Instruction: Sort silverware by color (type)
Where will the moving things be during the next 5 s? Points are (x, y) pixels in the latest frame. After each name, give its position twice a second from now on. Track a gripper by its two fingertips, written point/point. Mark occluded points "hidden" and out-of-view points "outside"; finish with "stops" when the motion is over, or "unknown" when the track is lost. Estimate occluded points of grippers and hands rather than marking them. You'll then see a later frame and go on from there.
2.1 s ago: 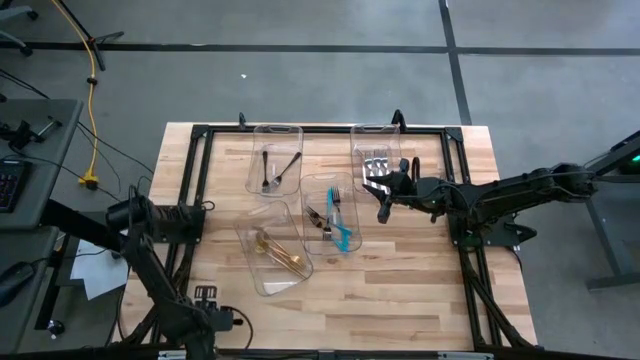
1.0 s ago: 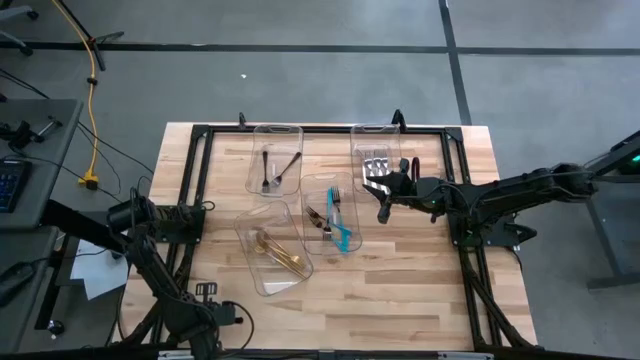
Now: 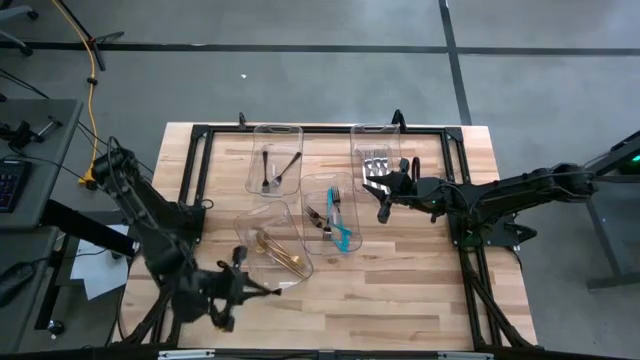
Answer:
black metal fork: (277, 291) (294, 239) (293, 203) (294, 201) (287, 174) (280, 160) stops
robot's left gripper: (269, 291)/(269, 291) (295, 230)/(295, 230) (292, 199)/(292, 199) (292, 197)/(292, 197) (290, 172)/(290, 172) (275, 150)/(275, 150) (269, 155)/(269, 155) (269, 155)/(271, 156) (290, 155)/(294, 161) (291, 172)/(291, 180) (286, 174)/(286, 182)
robot's right gripper: (363, 184)/(366, 178) (362, 183)/(365, 177) (359, 190)/(360, 184) (359, 191)/(360, 184) (360, 194)/(361, 187) (362, 198)/(364, 193) (356, 202)/(358, 197) (355, 200)/(358, 195) (355, 200)/(357, 194) (367, 198)/(369, 191) (369, 192)/(372, 186)

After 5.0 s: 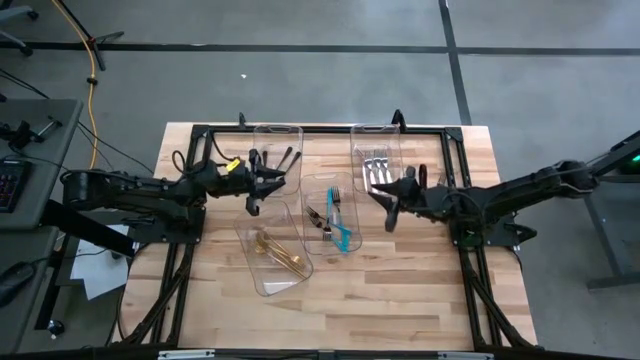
black metal fork: (437, 200) (437, 200) (437, 200) (437, 200) (437, 200) (437, 199) (438, 197) (440, 190) (439, 183) (431, 176) (423, 174)
robot's right gripper: (369, 192)/(372, 186) (406, 151)/(412, 149) (440, 182)/(446, 182) (438, 189)/(444, 190) (436, 192)/(442, 193) (437, 193)/(438, 194) (438, 193)/(438, 193) (434, 187)/(434, 187) (430, 158)/(430, 158) (392, 149)/(393, 149) (395, 148)/(395, 148)

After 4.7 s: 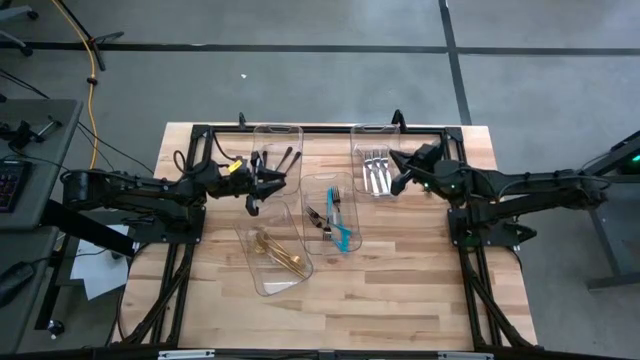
robot's right gripper: (390, 151)/(390, 151) (408, 141)/(408, 141) (427, 159)/(430, 158) (425, 173)/(431, 174) (421, 174)/(426, 175) (420, 176)/(425, 177) (422, 177)/(428, 178) (425, 177)/(431, 178) (426, 179)/(432, 179) (432, 181)/(433, 181) (432, 179)/(432, 179)

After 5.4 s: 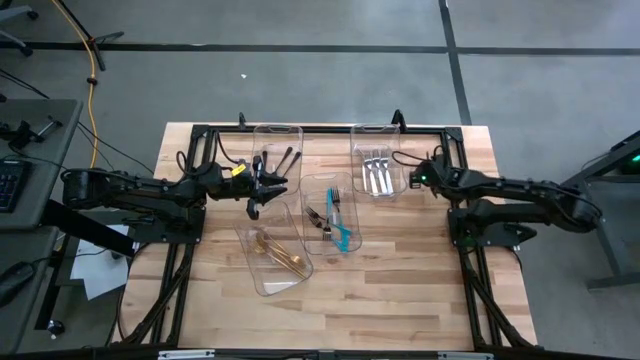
black metal fork: (430, 175) (415, 160) (384, 156) (355, 174) (329, 187) (311, 197) (309, 201) (310, 200) (307, 197) (292, 187) (281, 182)
robot's left gripper: (288, 181)/(288, 189) (288, 180)/(288, 188) (287, 177)/(288, 185) (288, 188)/(287, 198) (300, 194)/(300, 203) (308, 189)/(308, 204) (307, 189)/(306, 204) (307, 195)/(307, 197) (305, 192)/(305, 192) (284, 183)/(284, 183) (267, 180)/(267, 180)
robot's right gripper: (430, 173)/(431, 173) (420, 156)/(420, 156) (385, 161)/(385, 161) (362, 179)/(362, 179) (335, 190)/(335, 190) (314, 201)/(314, 201) (313, 205)/(313, 205) (313, 205)/(313, 205) (319, 201)/(320, 194) (353, 194)/(357, 179) (377, 198)/(382, 186)

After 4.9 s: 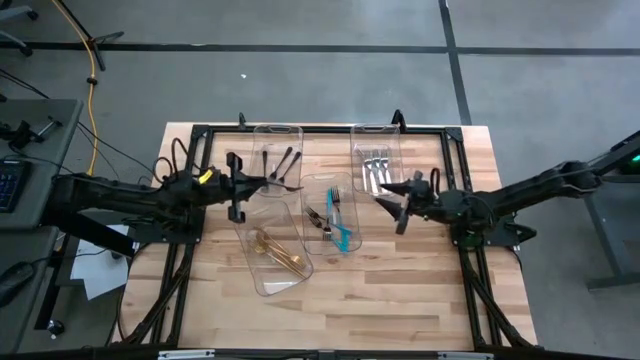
black metal fork: (282, 185) (278, 170) (269, 170) (276, 169) (272, 175) stops
robot's left gripper: (267, 180)/(267, 180) (267, 169)/(267, 169) (269, 132)/(269, 132) (286, 148)/(286, 148) (277, 159)/(278, 159) (274, 154)/(278, 157) (263, 126)/(269, 132) (273, 177)/(273, 187) (267, 189)/(267, 200) (255, 195)/(255, 206) (251, 196)/(251, 207)
robot's right gripper: (375, 197)/(380, 185) (379, 198)/(383, 186) (384, 185)/(392, 175) stops

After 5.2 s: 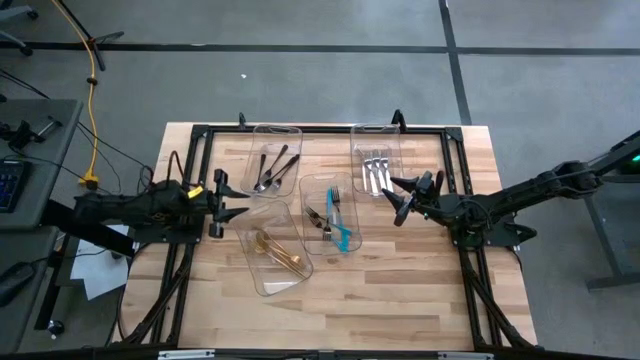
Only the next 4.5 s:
robot's right gripper: (382, 189)/(390, 179) (387, 189)/(393, 177) (405, 194)/(408, 181) (406, 198)/(408, 188) (407, 197)/(407, 196) (403, 200)/(403, 200) (401, 197)/(401, 197) (398, 202)/(398, 202) (398, 202)/(398, 202) (402, 198)/(402, 198)

